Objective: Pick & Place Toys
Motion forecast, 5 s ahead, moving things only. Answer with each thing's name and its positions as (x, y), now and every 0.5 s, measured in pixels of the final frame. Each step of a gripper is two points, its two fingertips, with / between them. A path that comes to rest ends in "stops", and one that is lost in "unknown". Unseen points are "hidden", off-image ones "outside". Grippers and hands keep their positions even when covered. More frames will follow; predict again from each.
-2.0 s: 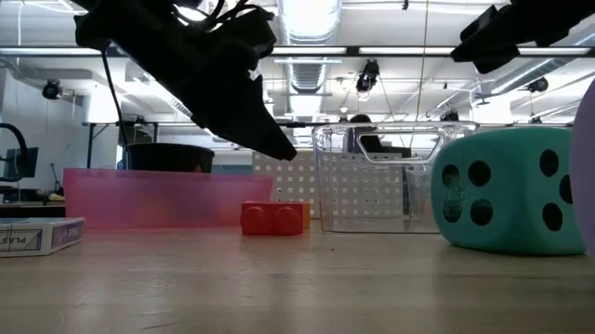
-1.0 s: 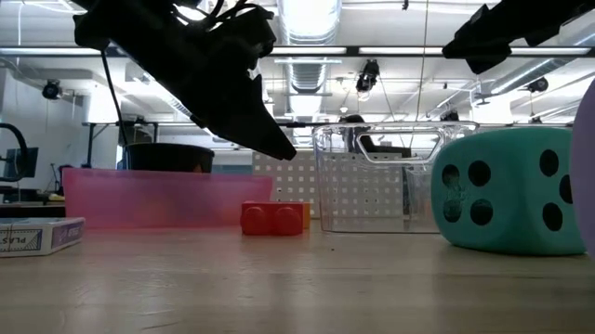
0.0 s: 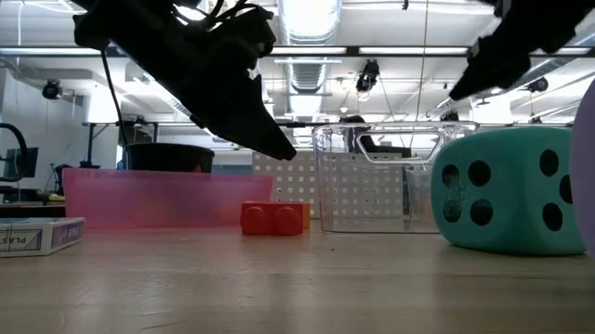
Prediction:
teal foam die: (511, 190) (511, 190) (511, 190) (508, 189) (498, 186) (502, 187) (511, 190) (522, 190) (522, 184) (500, 121) (458, 62)
robot's right gripper: (469, 78)/(455, 97) (522, 55)/(459, 78) outside/(490, 116) (574, 154)/(475, 149) (553, 163)/(462, 161) (569, 157)/(469, 161) outside/(485, 165) outside/(483, 166) outside/(479, 162) outside/(462, 126) outside

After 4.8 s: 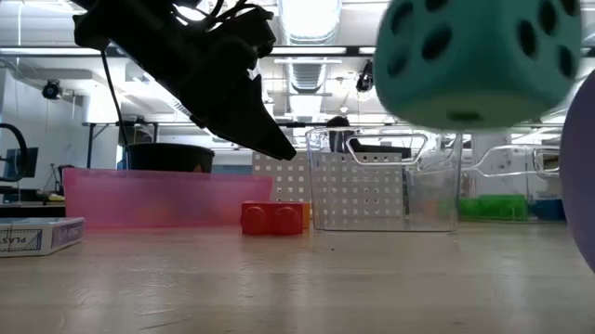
teal foam die: (478, 45) (427, 89) (385, 132) (376, 158) (363, 146) (357, 131) (378, 171) (368, 189) stops
robot's left gripper: (285, 156)/(293, 156) (285, 156)/(293, 156) (285, 156)/(293, 157) (287, 151)/(294, 152) (303, 91)/(320, 86) (327, 85)/(345, 76) (338, 121)/(358, 117) (332, 128)/(351, 126) (310, 102)/(326, 98) (309, 105)/(325, 100) (312, 100)/(329, 92)
robot's right gripper: outside/(432, 45) (415, 25)/(382, 23) (387, 117)/(372, 106) (391, 143)/(370, 140) (373, 124)/(354, 123) (375, 115)/(356, 116) (372, 118)/(355, 118) (373, 116)/(356, 117) (420, 24)/(395, 57) outside outside/(541, 37)

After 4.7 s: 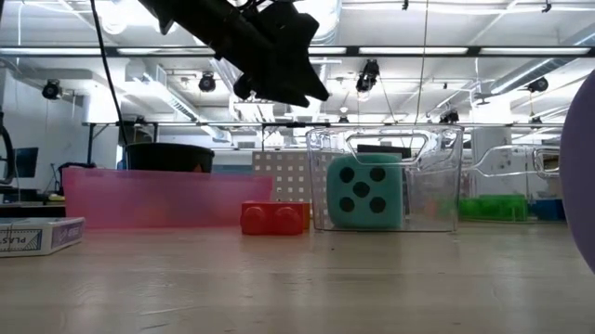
purple foam die: (586, 172) (586, 172) (583, 170) (580, 169) hidden hidden (521, 9) (425, 20) (382, 93) (372, 127) (366, 148)
robot's left gripper: (309, 104)/(327, 98) (313, 97)/(330, 88) (312, 96)/(329, 84) (313, 88)/(330, 72) (314, 82)/(332, 64) (316, 80)/(333, 61) (304, 41)/(317, 22) (269, 24)/(278, 7) (282, 38)/(296, 25) (334, 87)/(349, 77) (356, 119)/(371, 116)
robot's right gripper: outside outside/(591, 62) outside outside outside outside outside outside (388, 87)/(381, 96) (374, 124)/(369, 121) (365, 151)/(362, 142)

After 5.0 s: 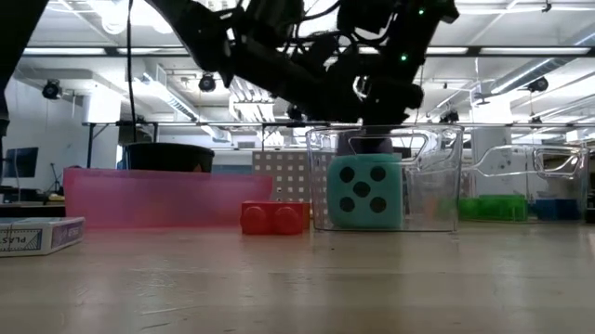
purple foam die: (366, 148) (385, 146) (396, 136) (383, 142) hidden hidden hidden hidden hidden hidden hidden
robot's left gripper: (356, 119)/(371, 116) (350, 136)/(363, 132) (350, 118)/(364, 112) (354, 109)/(369, 102) (335, 140)/(349, 138) (330, 141)/(343, 139) (302, 104)/(311, 98) (269, 107)/(273, 96) (252, 132)/(253, 117) (251, 133)/(253, 118) (255, 129)/(255, 116)
robot's right gripper: (365, 151)/(362, 142) (373, 126)/(365, 123) (377, 137)/(369, 133) (354, 129)/(350, 125) (353, 121)/(340, 117) (356, 117)/(346, 114) (397, 73)/(384, 86) (453, 64)/(420, 91) (455, 83)/(422, 105) (455, 83)/(422, 105) (445, 89)/(413, 111)

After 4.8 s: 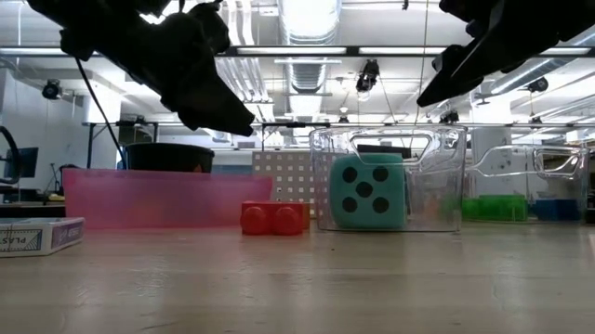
robot's right gripper: (454, 84)/(421, 106) (437, 101)/(406, 120) (571, 38)/(493, 112) outside outside outside outside outside outside outside outside

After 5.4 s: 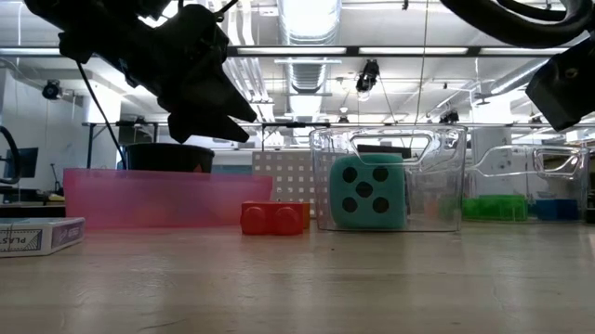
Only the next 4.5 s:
pale wooden block: hidden (576, 176) (463, 112) (375, 88) (355, 118) (335, 148) (335, 150) (335, 151) (337, 159) (338, 166)
robot's left gripper: (248, 139)/(255, 119) (247, 139)/(254, 119) (224, 111)/(228, 88) (220, 87)/(223, 61) (221, 88)/(229, 69) (222, 87)/(230, 68) (247, 92)/(263, 85) (307, 115)/(323, 111) (301, 132)/(316, 133) (310, 134)/(320, 136)
robot's right gripper: outside outside (499, 71)/(476, 112) (344, 91)/(353, 101) (334, 145)/(342, 146) (319, 142)/(326, 144) (320, 140)/(324, 142) (319, 145)/(323, 147) (326, 151)/(327, 150) (332, 154)/(326, 151)

